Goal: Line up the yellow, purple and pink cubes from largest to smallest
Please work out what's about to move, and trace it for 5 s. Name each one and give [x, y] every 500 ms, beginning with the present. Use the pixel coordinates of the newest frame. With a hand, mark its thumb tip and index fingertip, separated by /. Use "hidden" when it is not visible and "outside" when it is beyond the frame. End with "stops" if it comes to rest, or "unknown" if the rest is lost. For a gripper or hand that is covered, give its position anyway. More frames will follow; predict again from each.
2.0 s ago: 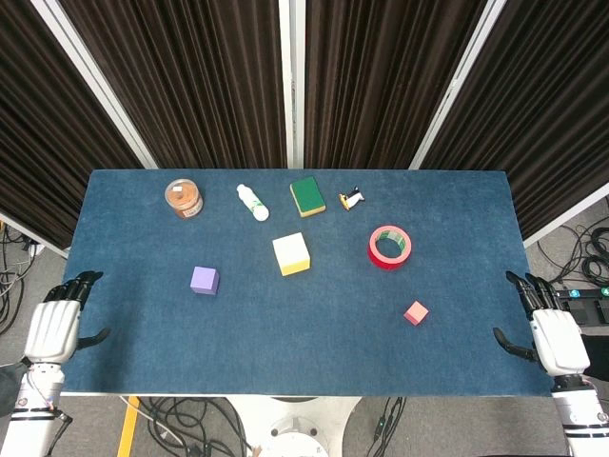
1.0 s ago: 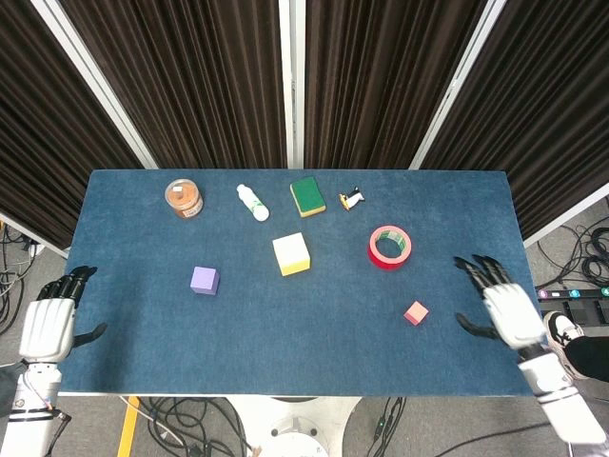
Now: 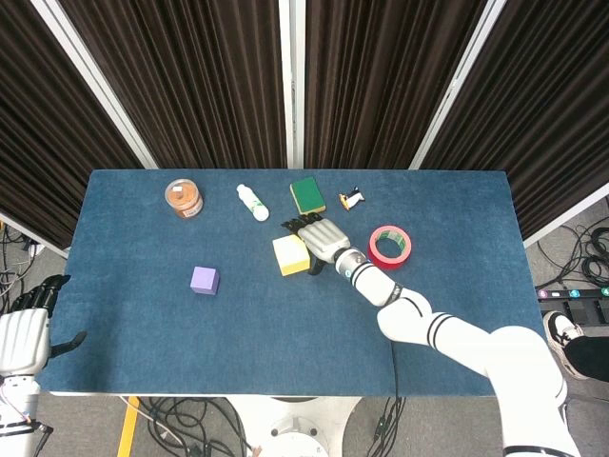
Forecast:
yellow cube: [291, 254] [292, 255] [300, 274] [304, 281] stops
purple cube: [205, 280] [205, 280] [205, 280] [205, 280] [205, 280] [205, 280] [205, 280] [206, 281] [252, 306] [291, 334] [293, 339]
left robot hand: [86, 332]/[70, 276] [87, 332]/[71, 276] [91, 330]/[77, 274] [100, 330]/[89, 274] [120, 322]/[114, 263] [172, 306]/[178, 253] [200, 301]/[212, 257] [203, 295]/[209, 265] [246, 320]/[261, 288] [279, 346]/[302, 311] [252, 335]/[279, 291]
right robot hand: [309, 273]/[281, 225] [302, 267]/[285, 234] [309, 287]/[293, 251] [313, 295]/[297, 251] [331, 287]/[316, 236] [379, 262]/[374, 206] [404, 259]/[403, 202] [410, 261]/[410, 205] [422, 259]/[425, 202] [426, 261]/[428, 204] [411, 279]/[404, 224]

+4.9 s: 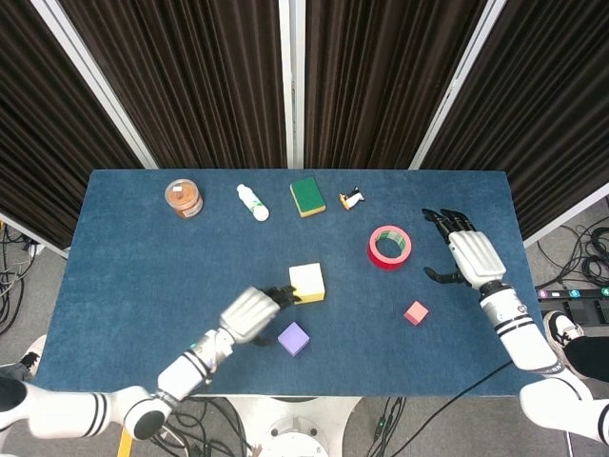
purple cube: [293, 339] [293, 339] [293, 339] [293, 338] [291, 332] [339, 290] [346, 279] [339, 282] [338, 284] stops
left robot hand: [270, 342]/[302, 300] [178, 306]/[186, 256] [133, 296]/[128, 244] [125, 299]/[118, 247] [122, 301]/[113, 249] [123, 303]/[113, 250] [123, 306]/[114, 254] stops
right robot hand: [423, 268]/[422, 209] [362, 324]/[331, 281] [328, 351]/[283, 320] [317, 351]/[273, 328] [309, 342]/[276, 323] [348, 300]/[329, 276] [350, 289]/[336, 262] [342, 289]/[325, 254] [346, 296]/[326, 249] [364, 287]/[345, 235] [350, 283]/[330, 231]

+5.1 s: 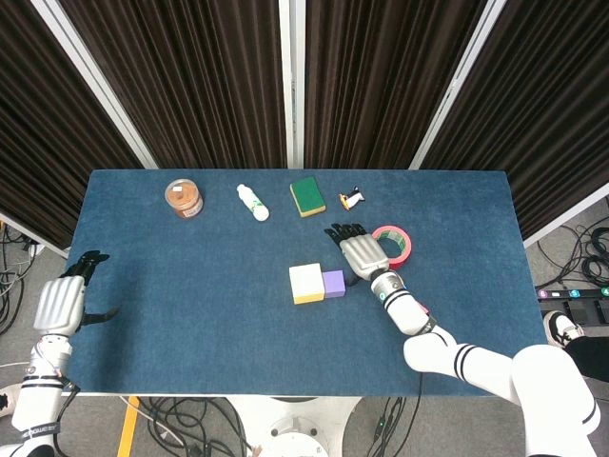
pink cube: [416, 312] [416, 312] [416, 312] [416, 312] [416, 312] [416, 312] [405, 305] [374, 290] [352, 289] [347, 286] [345, 286]
right robot hand: [345, 283]/[324, 230] [335, 288]/[311, 235] [367, 285]/[347, 230] [415, 309]/[396, 273] [430, 318]/[408, 292] [425, 320]/[406, 298] [414, 314]/[399, 292] [381, 299]/[369, 276] [358, 298]/[348, 275] [351, 294]/[341, 272] [352, 296]/[337, 261]

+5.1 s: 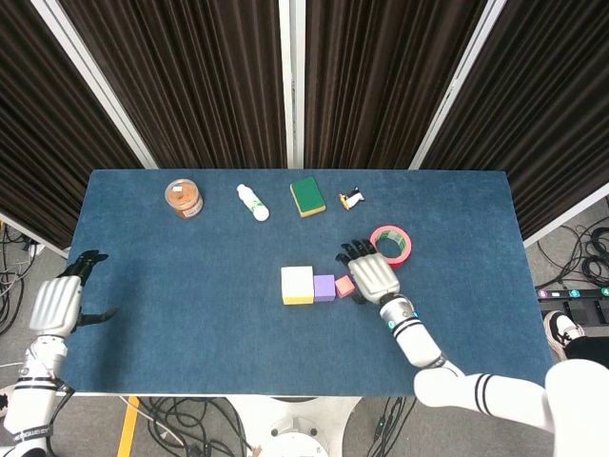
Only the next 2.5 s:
right robot hand: [353, 297]/[336, 258] [364, 284]/[347, 234] [351, 288]/[331, 237] [349, 290]/[328, 238] [361, 290]/[346, 238] [435, 285]/[433, 232]

